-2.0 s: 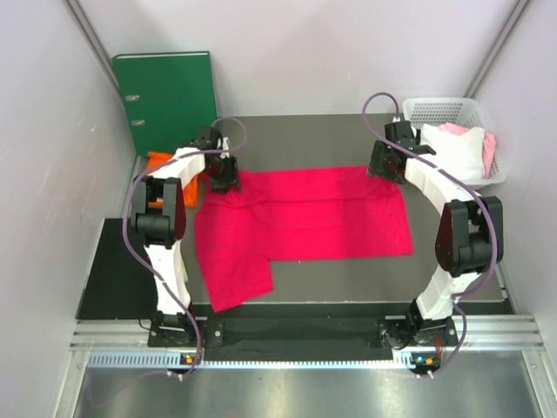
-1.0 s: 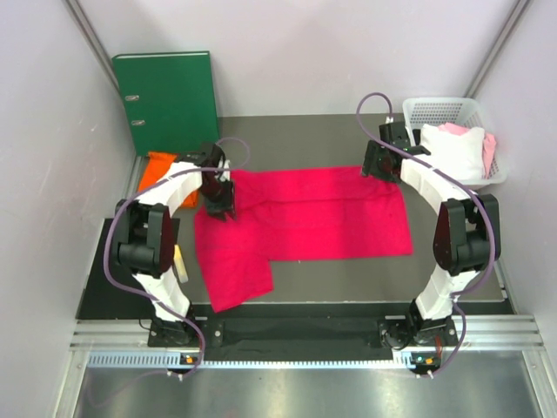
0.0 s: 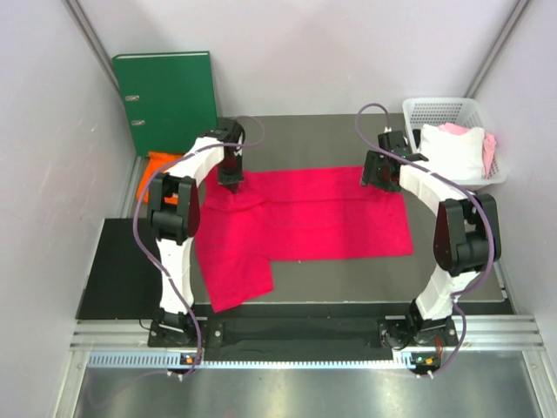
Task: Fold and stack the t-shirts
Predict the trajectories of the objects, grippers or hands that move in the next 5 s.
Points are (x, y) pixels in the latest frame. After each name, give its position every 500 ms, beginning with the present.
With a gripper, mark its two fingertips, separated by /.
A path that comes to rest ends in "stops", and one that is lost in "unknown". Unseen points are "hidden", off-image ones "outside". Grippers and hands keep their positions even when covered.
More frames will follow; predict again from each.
robot's left gripper: (235, 191)/(235, 191) (231, 187)/(231, 187) (230, 211)/(230, 211) (238, 239)/(238, 239) (236, 188)/(236, 188) (236, 199)/(236, 199) (237, 212)/(237, 212) (256, 226)/(256, 226) (233, 214)/(249, 213) (202, 218)/(227, 212) (199, 246)/(226, 239)
robot's right gripper: (365, 185)/(385, 189) (365, 189)/(384, 194) (365, 189)/(384, 193) (363, 187)/(382, 191) (363, 185)/(382, 190) (362, 186)/(381, 190) (361, 188)/(380, 193) (360, 189)/(379, 193) (386, 191)/(405, 200) (393, 208)/(411, 219) (398, 237)/(412, 249)

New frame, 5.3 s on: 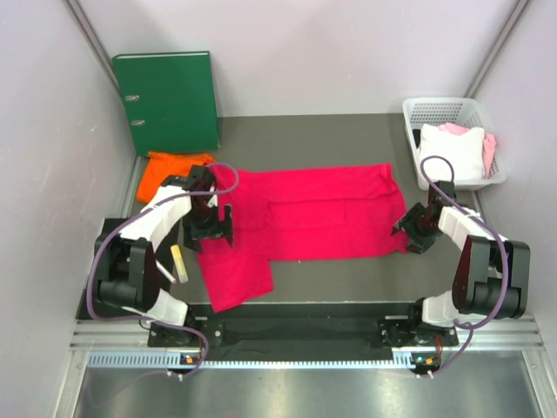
robot's left gripper: (204, 252)/(232, 247) (219, 250)/(248, 251) (226, 253)/(254, 257) (226, 257)/(255, 261) (237, 271)/(261, 283) (255, 284)/(274, 292) (255, 294)/(272, 298) (240, 292)/(261, 297) (234, 293)/(235, 293) (236, 276)/(236, 276) (233, 244)/(233, 244)
robot's right gripper: (394, 236)/(407, 249) (402, 244)/(412, 257) (407, 252)/(413, 261) (404, 243)/(404, 243) (408, 241)/(408, 241) (407, 243)/(407, 243) (405, 243)/(405, 243) (404, 243)/(404, 243) (403, 243)/(403, 243) (404, 241)/(404, 241) (405, 231)/(405, 231)

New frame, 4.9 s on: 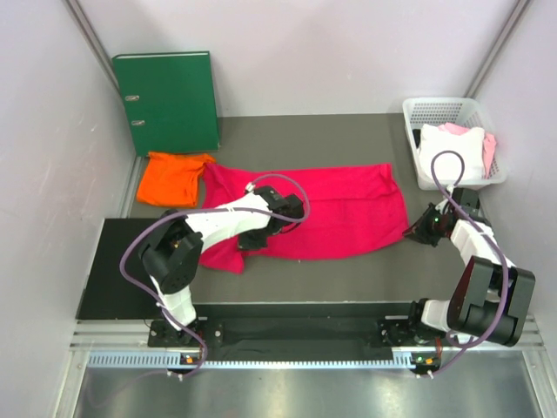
red t-shirt: (293, 214) (294, 203) (298, 199) stops
robot's left gripper: (238, 249)/(238, 249) (222, 221)/(222, 221) (226, 200)/(226, 200) (223, 188)/(223, 188) (222, 181)/(222, 181) (210, 171)/(232, 178) (194, 173)/(221, 175) (220, 207)/(220, 207) (235, 198)/(235, 198) (213, 175)/(213, 175) (214, 184)/(214, 184)
robot's right gripper: (405, 234)/(405, 234) (406, 215)/(406, 215) (399, 202)/(399, 202) (394, 202)/(394, 202) (385, 195)/(391, 199) (378, 191)/(398, 202) (377, 193)/(399, 205) (376, 194)/(397, 205) stops

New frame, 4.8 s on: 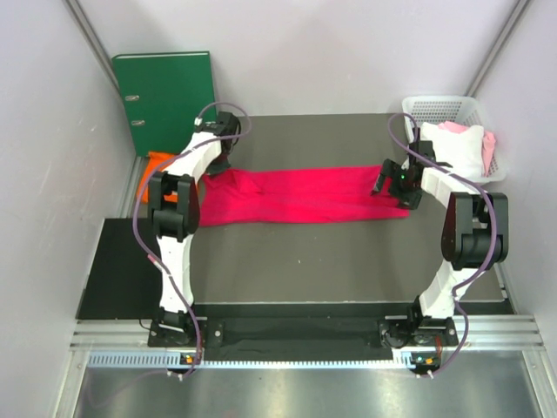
red t-shirt: (299, 196) (299, 196) (299, 195) (299, 194) (299, 193) (298, 192) (298, 192) (298, 192) (299, 193) (301, 197) (304, 207)
robot's left gripper: (211, 177)/(211, 177) (219, 182)/(219, 182) (231, 184)/(231, 184) (245, 179)/(245, 179) (263, 169)/(263, 169) (262, 163)/(262, 163) (235, 214)/(257, 205) (220, 229)/(241, 214) (229, 214)/(229, 214) (229, 207)/(229, 207) (234, 191)/(234, 191)
robot's right gripper: (372, 194)/(397, 206) (372, 195)/(397, 206) (373, 195)/(397, 206) (373, 195)/(398, 207) (374, 195)/(399, 207) (377, 193)/(403, 204) (383, 172)/(411, 178) (377, 185)/(405, 190) (384, 195)/(387, 196) (388, 209)/(388, 209) (391, 234)/(391, 234)

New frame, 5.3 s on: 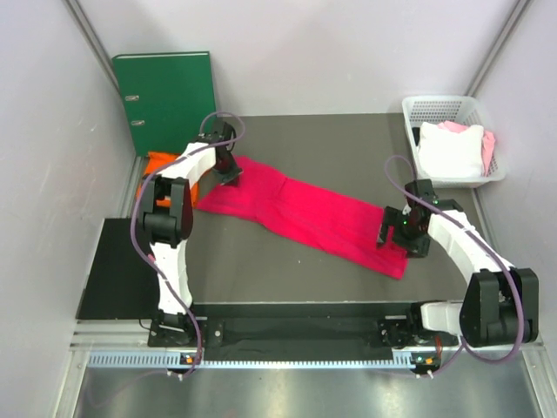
red t-shirt: (306, 213) (306, 213) (307, 215) (307, 224) (307, 224) (307, 224) (314, 215) (336, 193) (342, 192) (336, 198) (326, 207)
robot's left gripper: (236, 185)/(236, 185) (249, 214)/(259, 208) (255, 219)/(255, 219) (240, 238)/(247, 234) (228, 222)/(241, 214) (222, 223)/(236, 215) (220, 226)/(235, 217) (244, 235)/(258, 228) (329, 249)/(342, 246) (357, 260)/(357, 260) (306, 272)/(306, 272)
robot's right gripper: (379, 247)/(406, 256) (375, 199)/(404, 206) (339, 180)/(366, 182) (302, 192)/(324, 191) (262, 179)/(281, 179) (251, 193)/(266, 192) (263, 192)/(263, 192) (326, 150)/(326, 150) (336, 129)/(360, 136) (378, 114)/(406, 122) (372, 162)/(399, 169)

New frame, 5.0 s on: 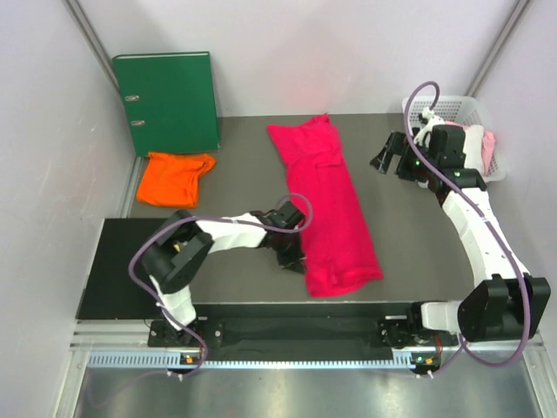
red t-shirt: (327, 206) (308, 214) (304, 215) (304, 215) (304, 213) (305, 201) (305, 187) stops
robot's left gripper: (306, 272)/(306, 272) (256, 274)/(271, 269) (248, 288)/(267, 281) (258, 291)/(271, 285) (265, 286)/(265, 286) (281, 247)/(281, 247) (281, 203)/(281, 203) (262, 195)/(286, 185) (253, 227)/(274, 217) (271, 234)/(278, 229) (273, 231)/(273, 231)
robot's right gripper: (372, 162)/(399, 169) (352, 240)/(374, 250) (346, 284)/(362, 297) (331, 290)/(339, 297) (334, 287)/(334, 287) (334, 252)/(334, 252) (335, 210)/(335, 210) (328, 191)/(352, 194) (334, 234)/(357, 243) (329, 233)/(337, 238) (336, 236)/(336, 236)

